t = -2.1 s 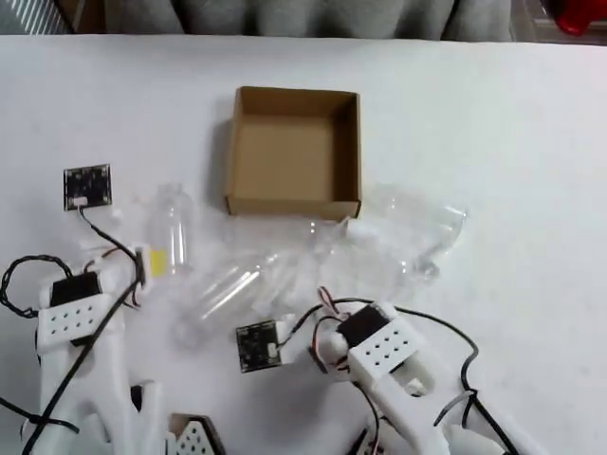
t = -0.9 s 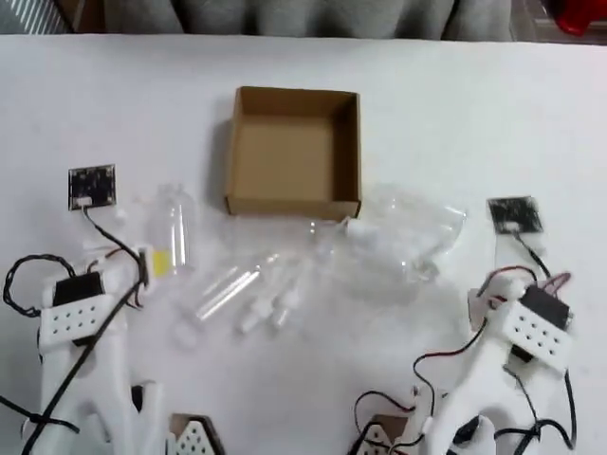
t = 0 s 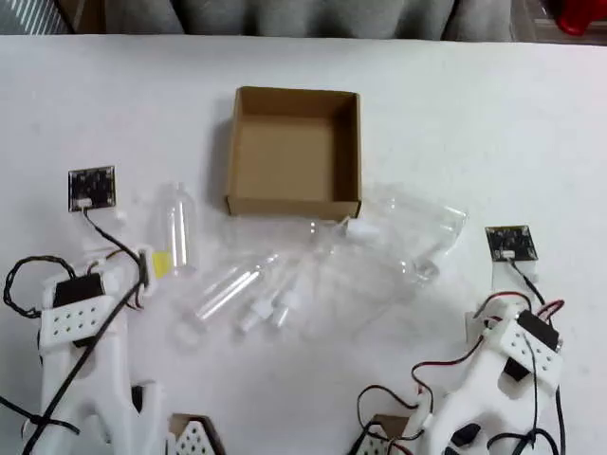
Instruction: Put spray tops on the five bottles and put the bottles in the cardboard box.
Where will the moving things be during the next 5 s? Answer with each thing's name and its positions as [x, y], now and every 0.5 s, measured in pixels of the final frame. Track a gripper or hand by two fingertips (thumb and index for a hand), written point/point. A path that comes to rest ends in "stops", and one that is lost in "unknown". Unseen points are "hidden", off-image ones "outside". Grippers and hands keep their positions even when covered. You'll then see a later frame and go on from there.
left gripper: [137, 261]/[169, 263] [137, 261]/[169, 263] [138, 261]/[170, 263] [140, 261]/[172, 263] [141, 261]/[175, 263] [141, 261]/[175, 263] [129, 246]/[167, 250] [135, 232]/[181, 235] [144, 218]/[199, 220] [151, 206]/[213, 208] [148, 205]/[205, 207]
right gripper: [484, 305]/[503, 304] [486, 305]/[505, 306] [487, 299]/[506, 302] [490, 290]/[508, 294] [492, 283]/[510, 287] [489, 283]/[507, 287] stops

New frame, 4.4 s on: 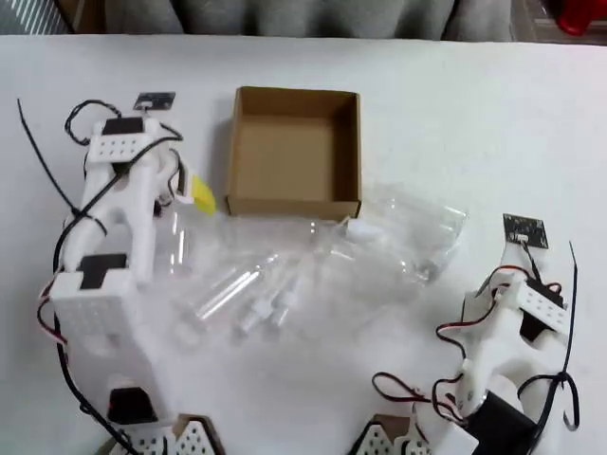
clear plastic bottle: [174, 230] [171, 230] [168, 230] [166, 230] [174, 214] [180, 194] [188, 206] [196, 218] [220, 237] [226, 241] [228, 242]
white spray top: hidden hidden hidden hidden hidden hidden hidden [332, 82] [260, 93] [250, 103] [255, 101]
left gripper: [152, 207]/[214, 209] [149, 205]/[206, 208] [146, 204]/[199, 207] [143, 203]/[191, 206] [152, 188]/[211, 192] [156, 165]/[217, 173] [168, 170]/[229, 181] [180, 174]/[240, 188] [206, 198]/[260, 222] [211, 204]/[266, 229] [215, 205]/[269, 230]
right gripper: [486, 284]/[504, 290] [486, 284]/[504, 290] [486, 284]/[504, 290] [486, 284]/[504, 290] [495, 250]/[515, 252] [484, 207]/[512, 205] [391, 151]/[450, 141] [299, 95]/[388, 77] [224, 93]/[290, 72] [223, 101]/[271, 82] [228, 99]/[277, 82]

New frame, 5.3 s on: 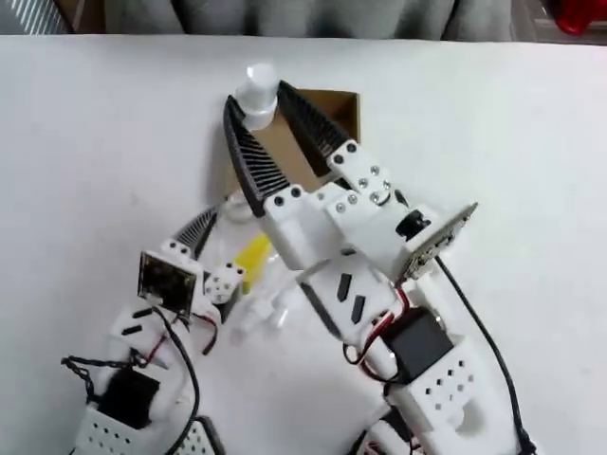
clear plastic bottle: [230, 243] [230, 243] [230, 243] [230, 243] [232, 245] [231, 244] [231, 243] [211, 229] [212, 204] [225, 201] [236, 218]
white spray top: [257, 99] [253, 103] [249, 107] [245, 142] [240, 184] [247, 198] [247, 196] [213, 179] [213, 146] [229, 142] [239, 165]
left gripper: [217, 207]/[271, 231] [217, 207]/[271, 231] [217, 207]/[271, 231] [217, 207]/[271, 231] [219, 209]/[276, 227] [217, 209]/[275, 226] [217, 208]/[272, 227] [192, 191]/[252, 201] [194, 167]/[255, 177] [207, 166]/[270, 178] [214, 182]/[283, 194]
right gripper: [230, 96]/[281, 81] [226, 101]/[274, 86] [223, 106]/[267, 92] [224, 144]/[260, 131] [219, 185]/[253, 171] [228, 191]/[279, 161] [254, 201]/[268, 191] [264, 245]/[274, 240] [240, 269]/[249, 262] [231, 272]/[241, 260] [242, 266]/[256, 246]

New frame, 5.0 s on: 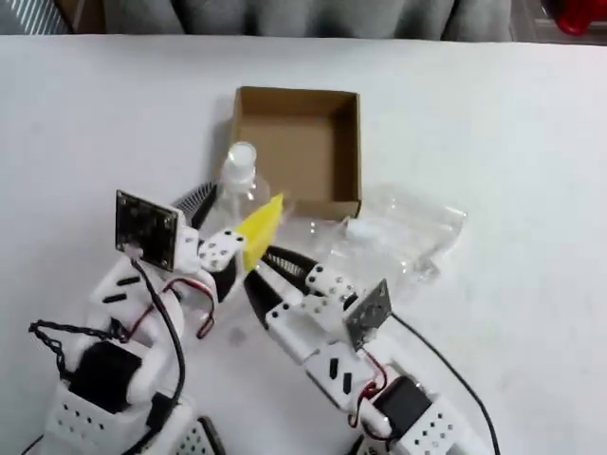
clear plastic bottle: [236, 218] [224, 183] [247, 118] [252, 100] [253, 99] [257, 94] [255, 93] [257, 96] stops
white spray top: [239, 165] [226, 127] [250, 65] [256, 50] [257, 51] [261, 47] [259, 48] [263, 53] stops
left gripper: [214, 182]/[283, 194] [208, 146]/[267, 156] [230, 92]/[283, 99] [235, 79]/[283, 85] [237, 78]/[281, 83] [241, 72]/[284, 76] [239, 71]/[281, 74] [240, 74]/[284, 82] [240, 75]/[289, 91] [240, 75]/[298, 95] [231, 77]/[294, 97]
right gripper: [242, 266]/[256, 246] [245, 264]/[252, 258] [258, 259]/[265, 254] stops
human hand: outside outside outside [182, 453]/[180, 446] [178, 440]/[177, 428] [170, 418]/[173, 398] [174, 431]/[172, 408] [176, 441]/[175, 422] [176, 448]/[176, 431] [170, 449]/[173, 433] [156, 453]/[160, 446]

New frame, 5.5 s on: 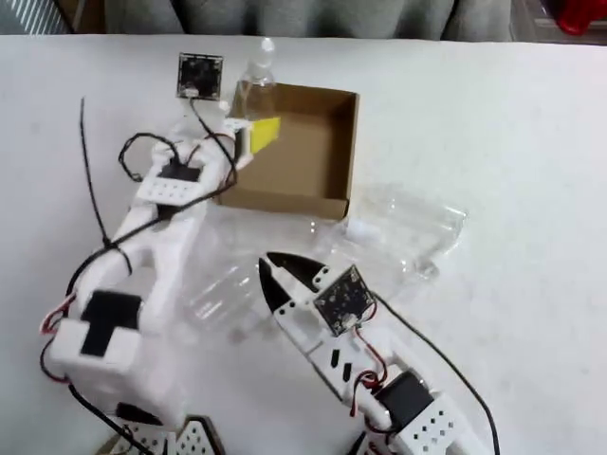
clear plastic bottle: [259, 96] [259, 96] [259, 96] [259, 96] [259, 96] [259, 96] [259, 96] [259, 96] [259, 96] [261, 97] [252, 108]
white spray top: [265, 53] [265, 53] [265, 53] [265, 53] [265, 53] [265, 53] [265, 53] [265, 53] [265, 53] [267, 55] [257, 66]
left gripper: [212, 91]/[280, 118] [187, 141]/[258, 163] [162, 191]/[236, 208] [148, 217]/[197, 228] [144, 226]/[158, 232] stops
right gripper: [260, 258]/[267, 252] [264, 255]/[271, 250] [268, 252]/[275, 247] [297, 235]/[306, 232] [338, 211]/[348, 209] [357, 193]/[369, 190] [369, 177]/[382, 173] [356, 178]/[370, 175] [347, 185]/[360, 182] [345, 192]/[358, 189] [349, 196]/[361, 191]

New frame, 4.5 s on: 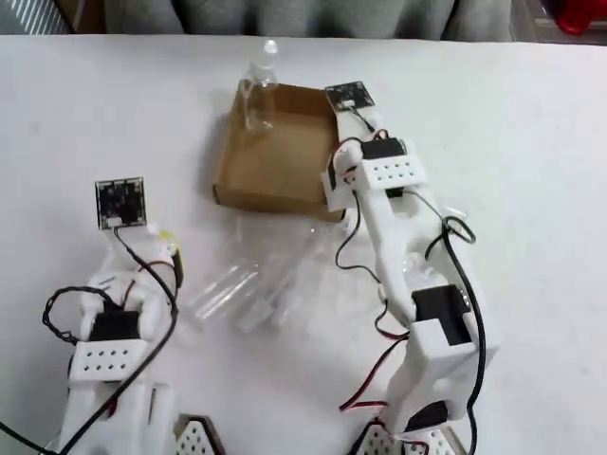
clear plastic bottle: [261, 97] [252, 108] stops
white spray top: [267, 55] [257, 66] stops
left gripper: [145, 228]/[159, 231] [145, 228]/[160, 231] [145, 228]/[160, 231] [148, 229]/[162, 232] [152, 229]/[165, 233] [153, 231]/[165, 234] [154, 233]/[164, 237] stops
right gripper: [345, 192]/[358, 189] [349, 196]/[361, 191] [349, 196]/[361, 190] [348, 194]/[359, 187] [356, 199]/[368, 193] [365, 227]/[377, 220] [361, 272]/[372, 265] [340, 313]/[345, 300] [303, 328]/[296, 308] [290, 319]/[278, 300] [294, 314]/[277, 298]

